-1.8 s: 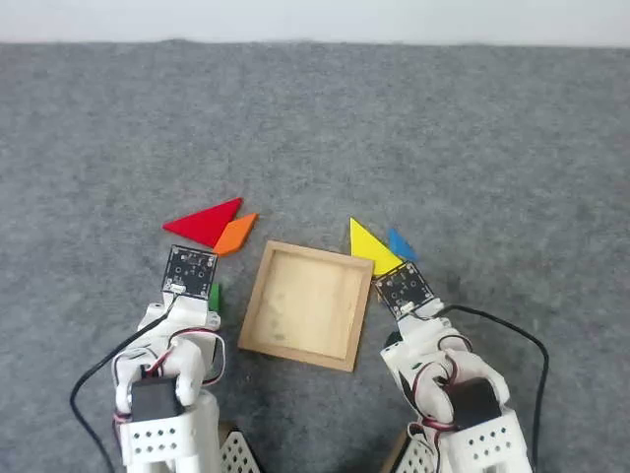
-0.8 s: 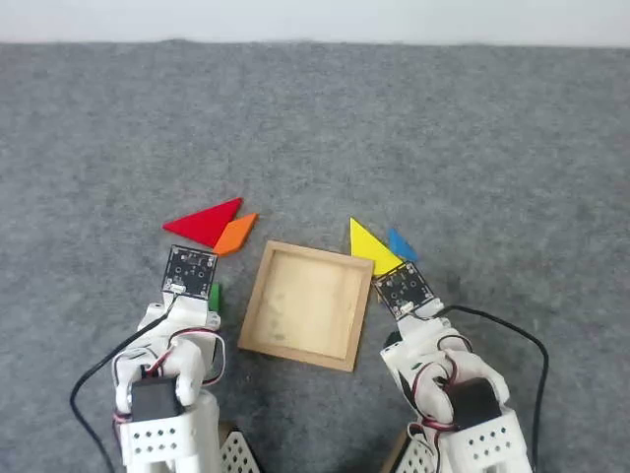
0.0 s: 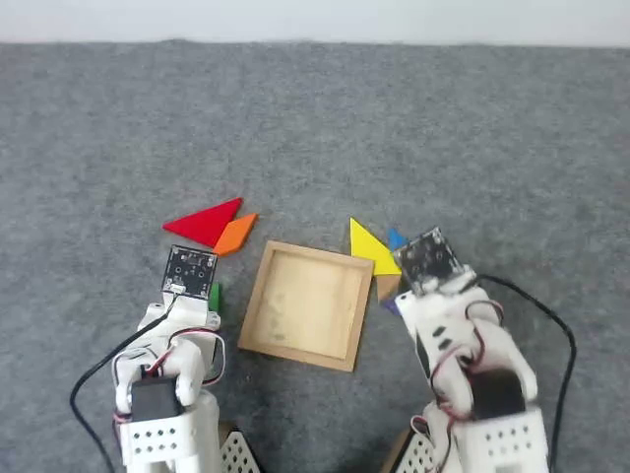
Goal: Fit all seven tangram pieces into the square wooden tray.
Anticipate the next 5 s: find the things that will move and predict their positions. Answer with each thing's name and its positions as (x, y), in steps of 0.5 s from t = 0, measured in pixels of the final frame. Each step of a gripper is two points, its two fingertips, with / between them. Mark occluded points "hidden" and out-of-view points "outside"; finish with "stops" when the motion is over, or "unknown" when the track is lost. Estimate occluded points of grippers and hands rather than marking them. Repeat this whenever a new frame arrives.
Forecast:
left gripper: (189, 288)/(196, 289) (198, 289)/(205, 290) (207, 291)/(214, 292) (217, 292)/(223, 294) (219, 292)/(225, 295) stops
right gripper: (418, 279)/(425, 276) (423, 273)/(430, 270) (428, 266)/(435, 263) (432, 261)/(439, 258) (432, 263)/(439, 261) (428, 271)/(435, 268) (408, 287)/(414, 283) (403, 291)/(408, 286) (396, 301)/(402, 295) (394, 305)/(400, 299) (394, 307)/(400, 301)

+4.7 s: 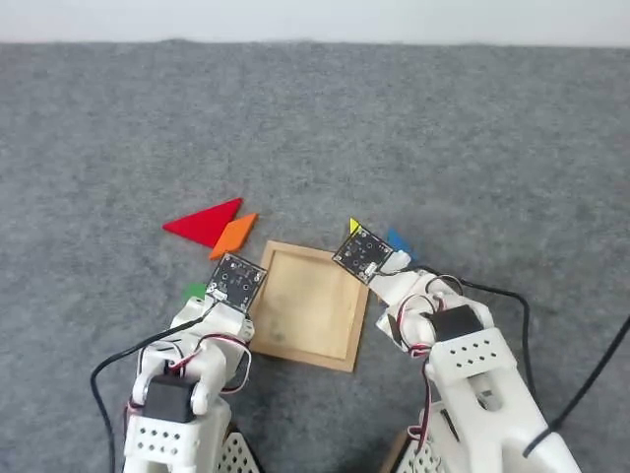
right gripper: (394, 305)/(400, 300) (394, 308)/(400, 303) (395, 320)/(404, 308) (396, 323)/(409, 306) (397, 325)/(415, 304) (399, 327)/(421, 302) (401, 326)/(422, 300) (402, 324)/(424, 299) (405, 322)/(425, 299) (409, 321)/(429, 300) (405, 314)/(432, 300)

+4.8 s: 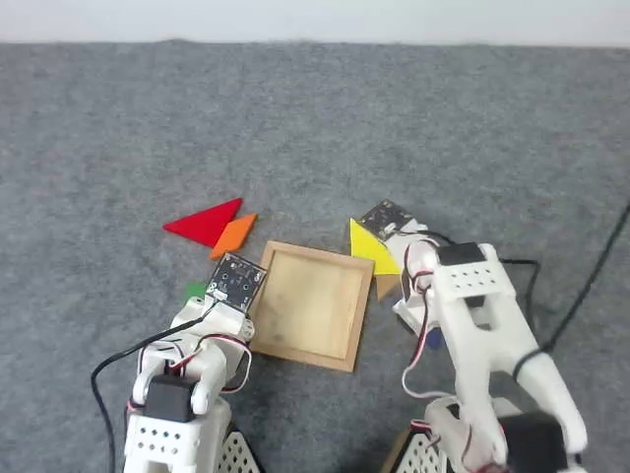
purple triangle: (422, 316) (408, 302) (379, 299) (349, 297) (326, 297) (326, 308) (327, 316) (332, 322) (331, 323) (329, 322) (325, 326)
right gripper: (411, 321)/(434, 302) (396, 303)/(428, 297) (367, 299)/(399, 297) (337, 295)/(370, 298) (314, 294)/(347, 301) (315, 305)/(347, 312) (315, 313)/(348, 321) (312, 314)/(346, 319) (313, 316)/(341, 309) (316, 316)/(338, 303) (320, 310)/(340, 301)

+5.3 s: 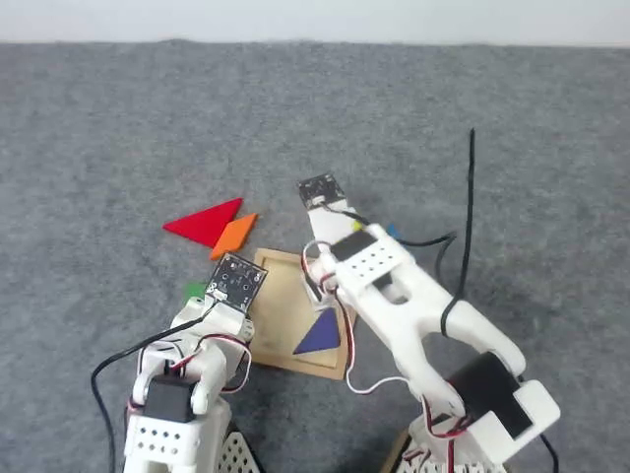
purple triangle: (322, 335) (322, 335) (321, 342) (321, 352) (320, 353) (320, 354) (319, 345) (319, 335) (319, 326) (324, 318) (328, 311)
square wooden tray: (297, 313) (297, 313) (297, 314) (298, 315) (299, 316) (300, 317) (297, 309) (294, 300) (292, 292) (297, 286) (300, 281)
right gripper: (323, 305)/(341, 298) (320, 309)/(337, 303) (315, 313)/(331, 306) (318, 323)/(332, 316) (324, 300)/(337, 291) (331, 277)/(343, 267) (327, 270)/(335, 259) (322, 262)/(327, 251) (320, 255)/(322, 244) (328, 251)/(329, 239) (335, 244)/(335, 232)

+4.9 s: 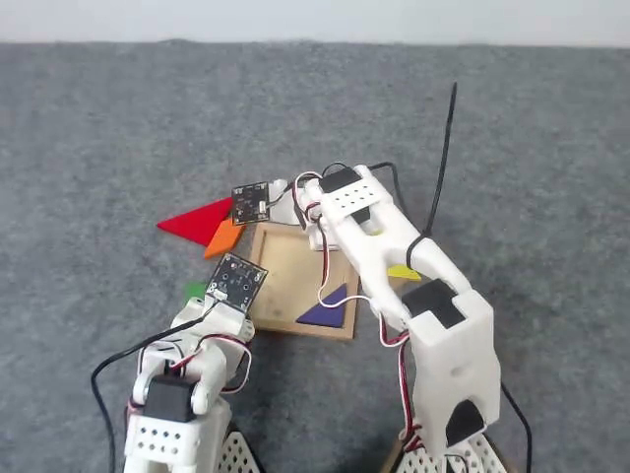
left gripper: (222, 293)/(227, 296) (222, 293)/(227, 296) (131, 251)/(138, 251) (138, 220)/(145, 220) (144, 204)/(152, 206) (163, 213)/(171, 215) (170, 214)/(176, 220) (169, 203)/(177, 206) (157, 212)/(164, 209) (153, 233)/(160, 228) (153, 235)/(160, 229)
right gripper: (335, 247)/(334, 236) (336, 229)/(339, 218) (392, 229)/(400, 220) (396, 279)/(404, 271) stops

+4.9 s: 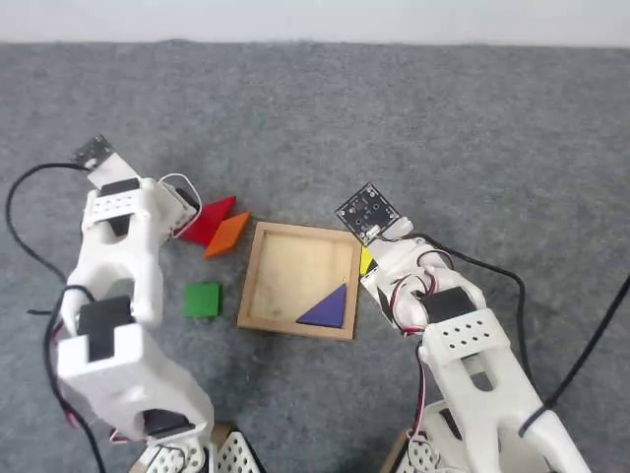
large red triangle: (200, 222) (200, 222) (200, 222) (203, 218) (214, 208) (219, 204) (210, 211) (202, 217) (196, 220) stops
orange parallelogram: (227, 235) (227, 235) (227, 235) (228, 235) (230, 237) (229, 239) (226, 244) (222, 249) (220, 253) (219, 253) (218, 257)
left gripper: (153, 236)/(159, 231) (155, 230)/(160, 224) (157, 230)/(163, 224) (164, 219)/(171, 213) (184, 192)/(191, 186) (195, 183)/(210, 175) (188, 205)/(221, 195) (181, 226)/(231, 215) (175, 232)/(227, 222) stops

